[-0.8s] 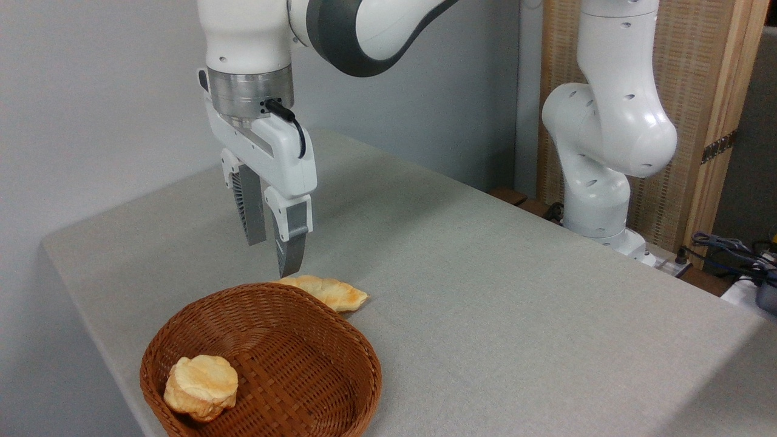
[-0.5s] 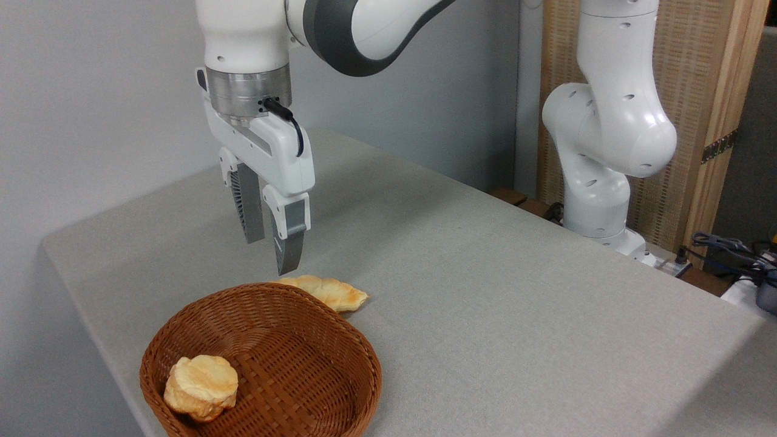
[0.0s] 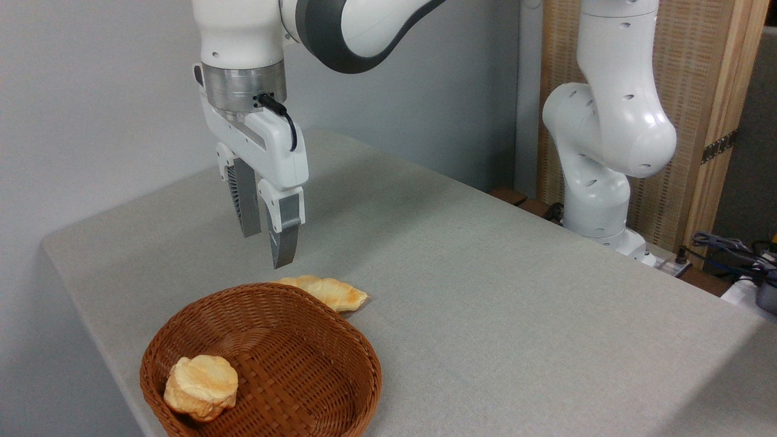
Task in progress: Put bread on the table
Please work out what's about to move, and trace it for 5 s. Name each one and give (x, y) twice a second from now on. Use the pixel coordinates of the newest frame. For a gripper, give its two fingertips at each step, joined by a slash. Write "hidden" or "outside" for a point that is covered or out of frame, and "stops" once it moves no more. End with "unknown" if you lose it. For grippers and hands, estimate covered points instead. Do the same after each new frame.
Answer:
round golden bread roll: (202, 387) (202, 387) (202, 387) (202, 387) (202, 387) (202, 388) (198, 387) (194, 386) (188, 362) (251, 288) (346, 262)
robot gripper: (250, 235)/(282, 267) (251, 238)/(283, 269) (225, 276)/(260, 311) (198, 317)/(235, 355) (189, 352)/(223, 390) (191, 362)/(224, 402) (196, 367)/(224, 402) (200, 373)/(223, 402) (197, 347)/(218, 375) (259, 272)/(279, 296) (351, 249)/(373, 269)

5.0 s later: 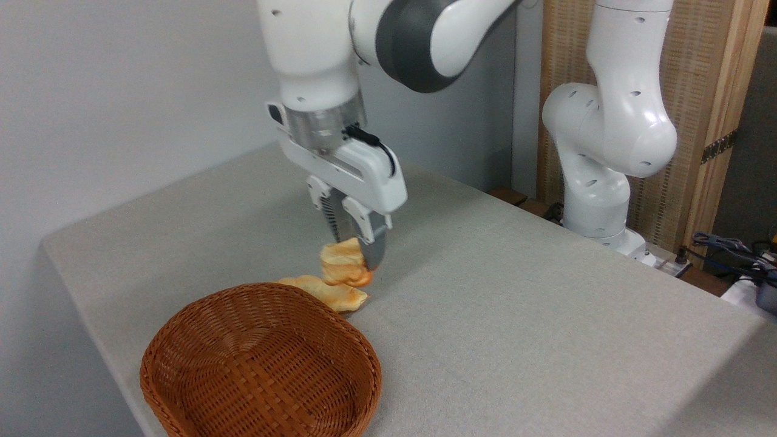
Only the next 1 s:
round golden bread roll: (346, 262) (362, 281) (378, 300)
robot gripper: (351, 249)/(373, 269) (361, 267)/(390, 288) (370, 284)/(407, 307)

